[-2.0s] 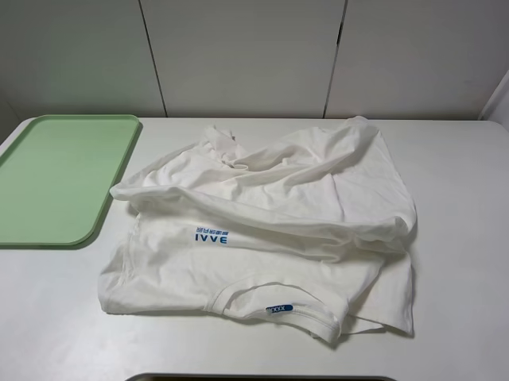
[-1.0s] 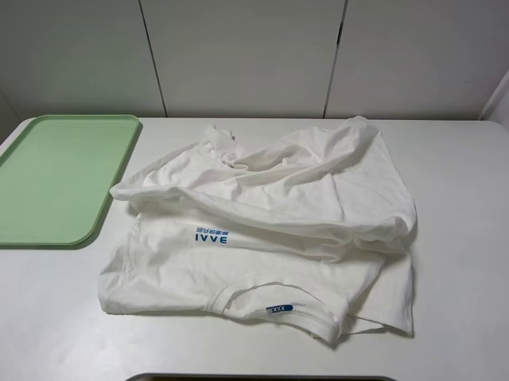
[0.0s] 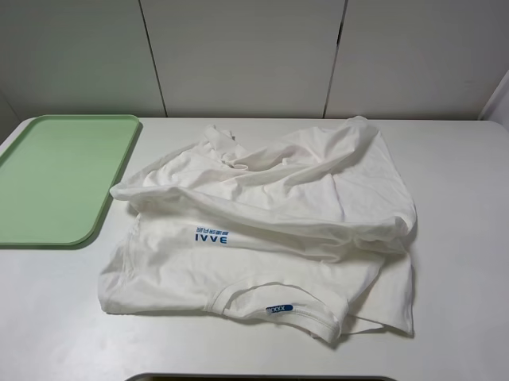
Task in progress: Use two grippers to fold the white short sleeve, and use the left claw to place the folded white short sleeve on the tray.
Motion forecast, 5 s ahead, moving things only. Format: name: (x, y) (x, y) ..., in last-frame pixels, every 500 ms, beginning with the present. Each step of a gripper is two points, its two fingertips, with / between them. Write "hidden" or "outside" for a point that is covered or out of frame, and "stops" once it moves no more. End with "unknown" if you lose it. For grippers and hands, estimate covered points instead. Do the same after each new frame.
left gripper: outside outside outside (32, 200)/(0, 155) (75, 200)/(43, 157) (105, 208)/(77, 159) (106, 208)/(80, 151) (115, 211)/(88, 156) (127, 220)/(102, 169) (135, 211)/(109, 164) (146, 213)/(124, 170)
right gripper: outside outside outside (428, 174)/(475, 124) (390, 197)/(426, 145) (372, 229)/(395, 176) (371, 242)/(390, 190) (367, 247)/(385, 199) (368, 251)/(380, 213) (374, 237)/(376, 230) (375, 237)/(376, 231)

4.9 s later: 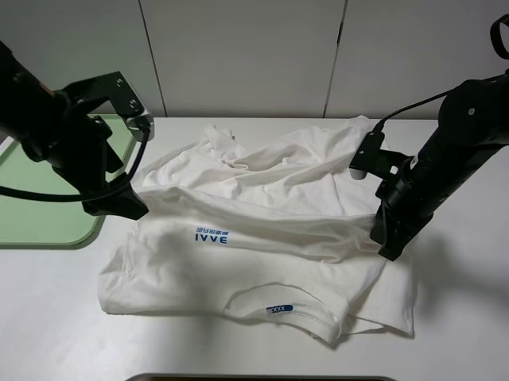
white short-sleeve shirt: (269, 227) (269, 227) (269, 227) (272, 226) (276, 225) (279, 209) (272, 133) (273, 129) (278, 164) (265, 152) (256, 109)
left gripper: (143, 214)/(119, 167) (153, 210)/(138, 177) (164, 205)/(157, 186) (164, 197)/(161, 184) (161, 187)/(160, 178) (148, 159)/(149, 152) (95, 54)/(97, 48) (85, 41)/(87, 34) (105, 82)/(106, 75) (113, 79)/(114, 74) (65, 4)/(67, 3)
right gripper: (375, 237)/(376, 231) (375, 237)/(376, 231) (375, 237)/(376, 231) (383, 229)/(385, 223) (395, 218)/(396, 212) (404, 210)/(406, 203) outside outside (437, 41)/(440, 34) (415, 56)/(417, 50) (444, 3)/(447, 3)

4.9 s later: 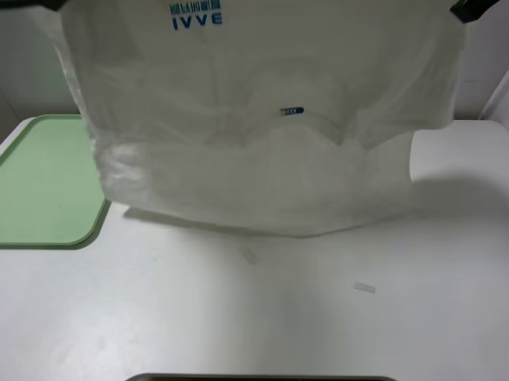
white short-sleeve shirt: (256, 107) (254, 119) (252, 132) (251, 144) (254, 166) (257, 188) (258, 202) stops
left gripper: (62, 0)/(64, 0) (81, 23)/(83, 21) (101, 46)/(102, 42) (120, 69)/(121, 63) (121, 107)/(123, 101) (122, 146)/(123, 141) (119, 181)/(121, 176) (113, 206)/(115, 193) (116, 211)/(115, 164) (99, 162)/(78, 97) (76, 97)/(29, 18)
right gripper: (448, 0)/(450, 0) (427, 20)/(429, 18) (406, 40)/(408, 36) (385, 60)/(387, 54) (384, 101)/(386, 95) (384, 143)/(386, 137) (384, 179)/(386, 173) (386, 200)/(388, 188) (391, 203)/(393, 155) (398, 160)/(416, 96) (405, 104)/(445, 29)

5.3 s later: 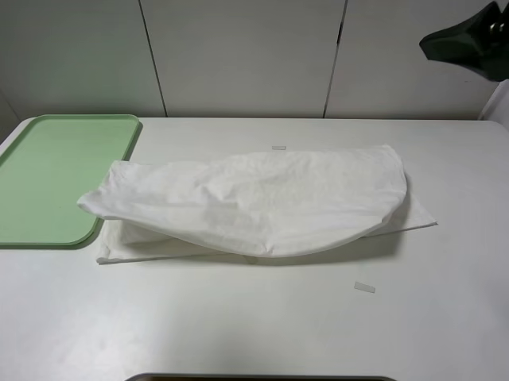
right gripper: (423, 49)/(469, 0) (446, 12)/(495, 0) (445, 4)/(496, 0) (444, 3)/(495, 0) (443, 1)/(494, 0) (435, 11)/(488, 0) (426, 11)/(483, 0) (412, 47)/(474, 37) (396, 110)/(462, 97) (384, 156)/(450, 145) (388, 158)/(441, 158)

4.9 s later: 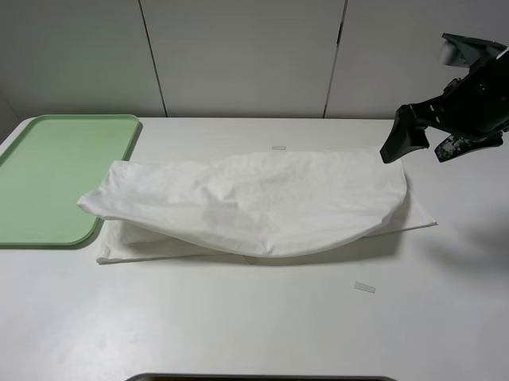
white short-sleeve shirt: (256, 203) (256, 203) (256, 203) (256, 203) (256, 203) (257, 206) (282, 206) (277, 205) (256, 207) (249, 208) (248, 207)
right gripper: (385, 157)/(440, 156) (396, 161)/(442, 166) (384, 174)/(427, 176) (379, 183)/(412, 184) (379, 183)/(390, 182) (383, 189)/(390, 187) (406, 173)/(412, 171) (389, 154)/(395, 152) (339, 161)/(345, 159) (302, 174)/(314, 171) (262, 182)/(294, 177)

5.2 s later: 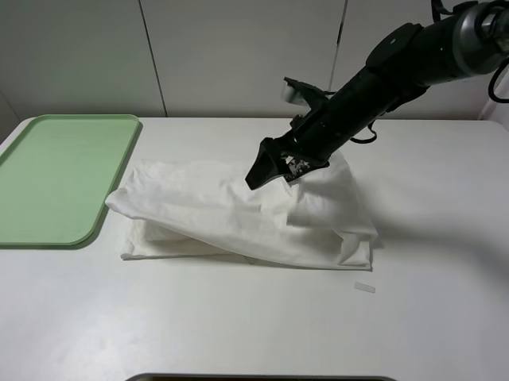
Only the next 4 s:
right gripper: (250, 185)/(287, 179) (275, 177)/(314, 163) (293, 161)/(336, 144) (270, 181)/(310, 163) (253, 183)/(292, 161) (287, 147)/(333, 118) (423, 59)/(450, 36) outside outside

